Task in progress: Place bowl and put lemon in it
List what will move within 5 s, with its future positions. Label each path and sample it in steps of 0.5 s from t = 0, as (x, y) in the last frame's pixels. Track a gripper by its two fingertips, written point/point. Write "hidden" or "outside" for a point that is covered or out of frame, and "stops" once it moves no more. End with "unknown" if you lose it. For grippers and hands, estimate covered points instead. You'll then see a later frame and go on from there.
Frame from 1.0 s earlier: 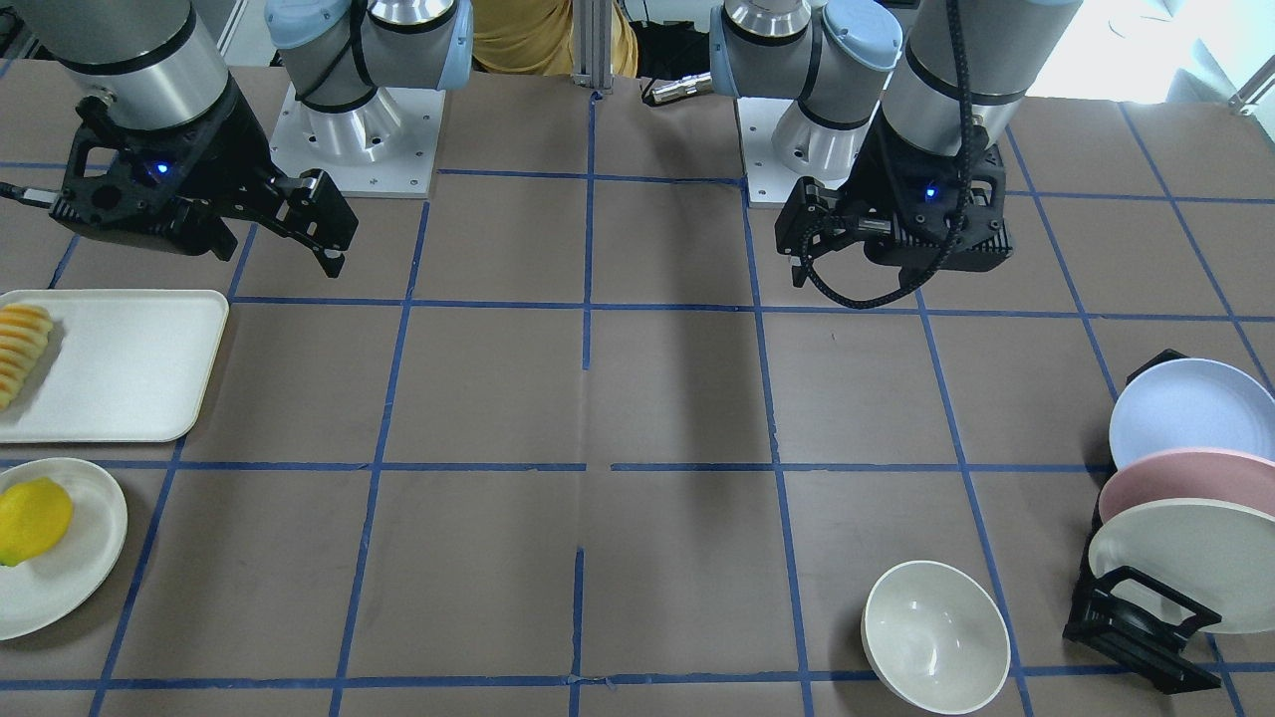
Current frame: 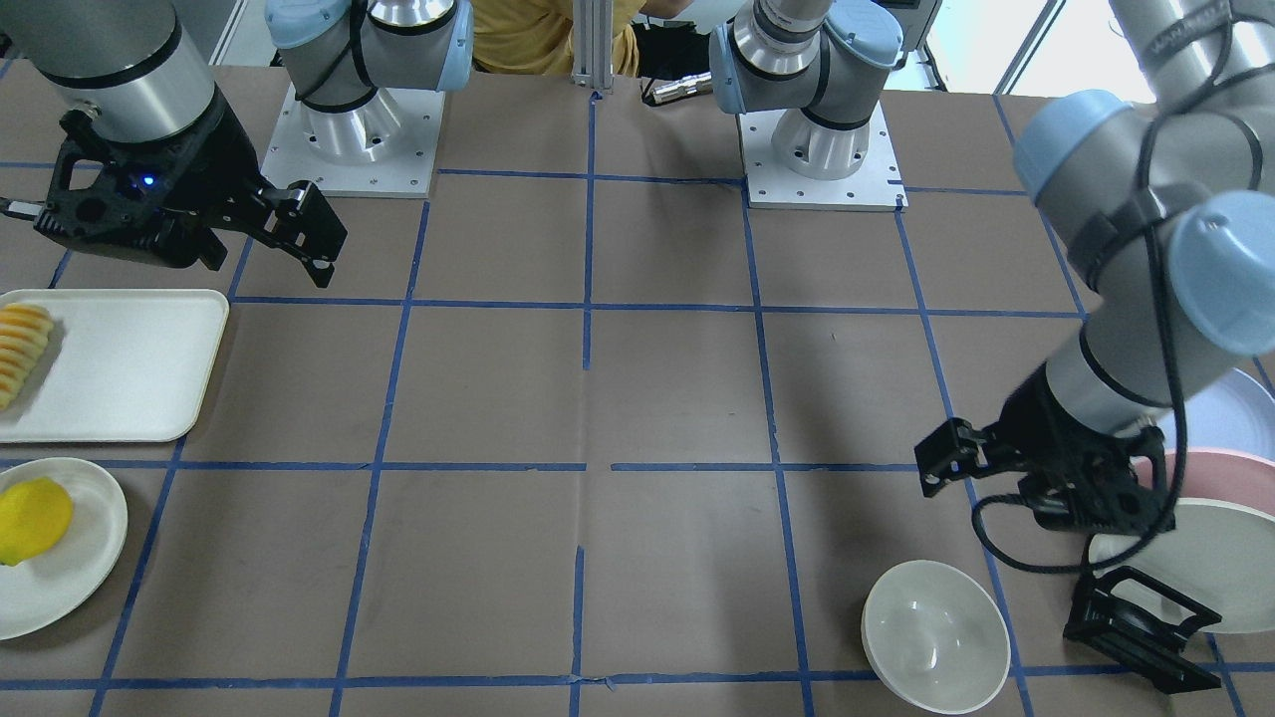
white bowl: (934, 635) (934, 635) (934, 635) (906, 622) (799, 570) (692, 517) (605, 474) (584, 460) stops
yellow lemon: (30, 520) (30, 520) (30, 520) (30, 519) (32, 516) (33, 514) (33, 501) (52, 459) (196, 436) (341, 413) (424, 426)
robot's left gripper: (1014, 490)/(925, 484) (1038, 590)/(957, 585) (1024, 626)/(951, 623) (977, 627)/(969, 626) (958, 610)/(958, 610) (806, 544)/(806, 544) (656, 478)/(656, 478) (646, 466)/(646, 466) (643, 462)/(643, 462) (685, 456)/(627, 453) (781, 395)/(690, 388)
robot's right gripper: (326, 281)/(229, 265) (234, 355)/(145, 329) (106, 452)/(20, 434) (52, 529)/outside (59, 542)/outside (65, 542)/outside (66, 520)/(18, 511) (73, 475)/(20, 468) (217, 442)/(156, 436) (376, 429)/(317, 424) (519, 444)/(464, 438)

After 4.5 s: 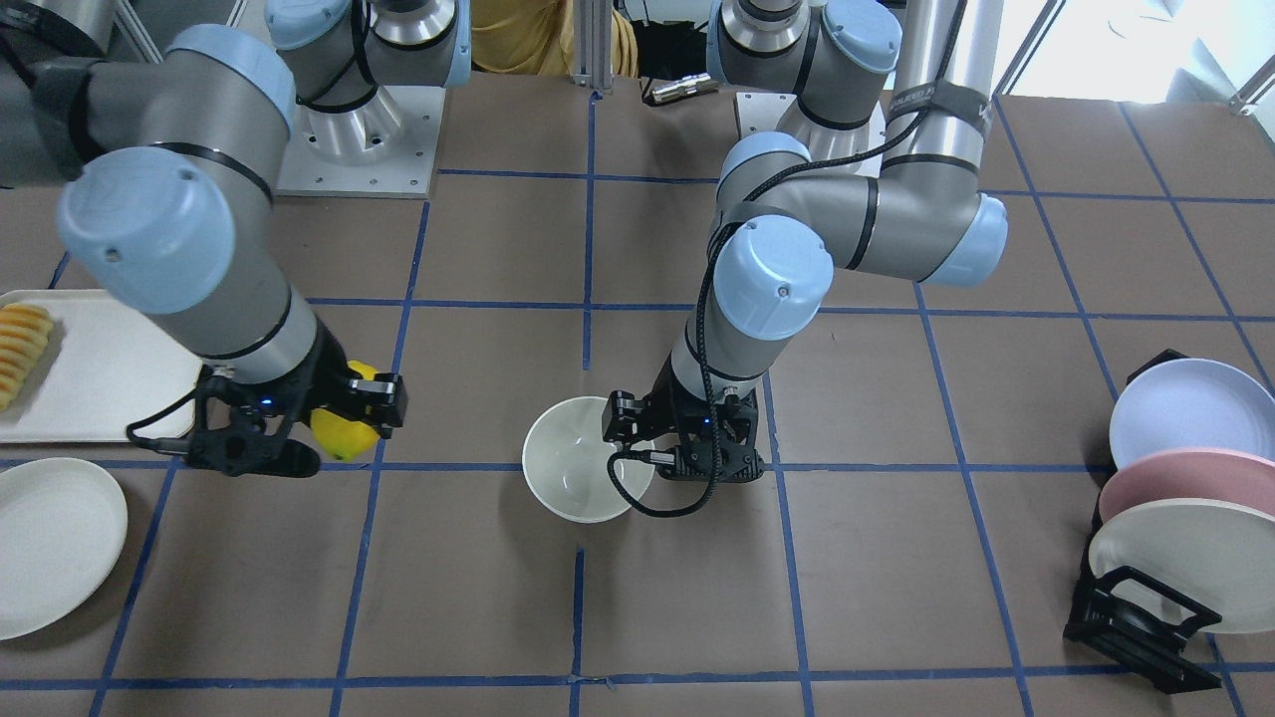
yellow lemon: (347, 412) (427, 427) (508, 441) (589, 456) stops
robot's left gripper: (688, 454)/(627, 451) (786, 392)/(694, 385) (882, 327)/(787, 317) (906, 311)/(809, 303) (918, 293)/(821, 288) (915, 291)/(819, 285) (915, 291)/(818, 285) (916, 291)/(819, 285) (917, 290)/(820, 285) (920, 281)/(821, 275) (919, 276)/(821, 271)
robot's right gripper: (383, 429)/(324, 424) (523, 445)/(468, 438) (587, 452)/(534, 447) (616, 461)/(567, 457) (615, 467)/(567, 462) (612, 470)/(564, 465) (619, 467)/(549, 460) (605, 460)/(531, 451) (555, 437)/(476, 422) (408, 412)/(324, 391) (346, 352)/(257, 330)

